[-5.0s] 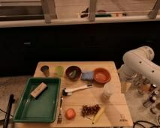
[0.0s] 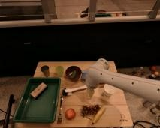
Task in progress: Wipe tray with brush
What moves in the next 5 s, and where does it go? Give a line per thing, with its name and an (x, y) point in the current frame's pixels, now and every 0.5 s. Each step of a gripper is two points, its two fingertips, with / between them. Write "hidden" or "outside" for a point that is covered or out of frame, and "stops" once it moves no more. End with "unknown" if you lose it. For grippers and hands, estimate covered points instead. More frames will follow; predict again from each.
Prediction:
robot's right gripper: (88, 98)/(87, 81) (87, 98)/(85, 81) (86, 98)/(84, 81) (84, 98)/(83, 82) (82, 98)/(81, 82) (81, 98)/(80, 82) (80, 97)/(79, 82) (79, 97)/(79, 82) (79, 97)/(78, 82) (79, 97)/(78, 82) (79, 96)/(78, 84)

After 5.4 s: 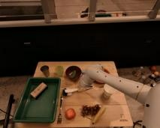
white dish brush: (76, 90) (75, 90) (74, 90) (72, 90) (71, 89) (70, 89) (68, 89) (67, 89) (65, 90) (61, 92) (62, 89)
green plastic tray: (38, 100) (38, 100) (38, 100) (38, 100) (38, 100) (38, 100) (38, 100) (37, 100) (36, 100) (34, 100) (33, 100)
robot's right gripper: (79, 92)/(78, 87) (78, 89)/(78, 88) (78, 87)/(78, 86) (81, 86)/(80, 85) (81, 85)/(80, 84) (78, 85)/(77, 84) (74, 87)/(73, 86) (71, 89)/(70, 88) (65, 92)/(65, 91) (61, 94)/(61, 93) (65, 91)/(64, 90)

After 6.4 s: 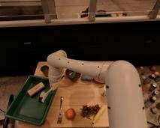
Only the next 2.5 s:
white dish brush: (52, 88) (52, 89) (51, 89) (47, 87) (42, 90) (39, 93)
robot's right gripper: (52, 90)/(52, 89) (52, 91)/(52, 90) (53, 90)/(52, 90) (48, 86)/(48, 86) (43, 90)/(43, 90) (43, 93)/(42, 93)

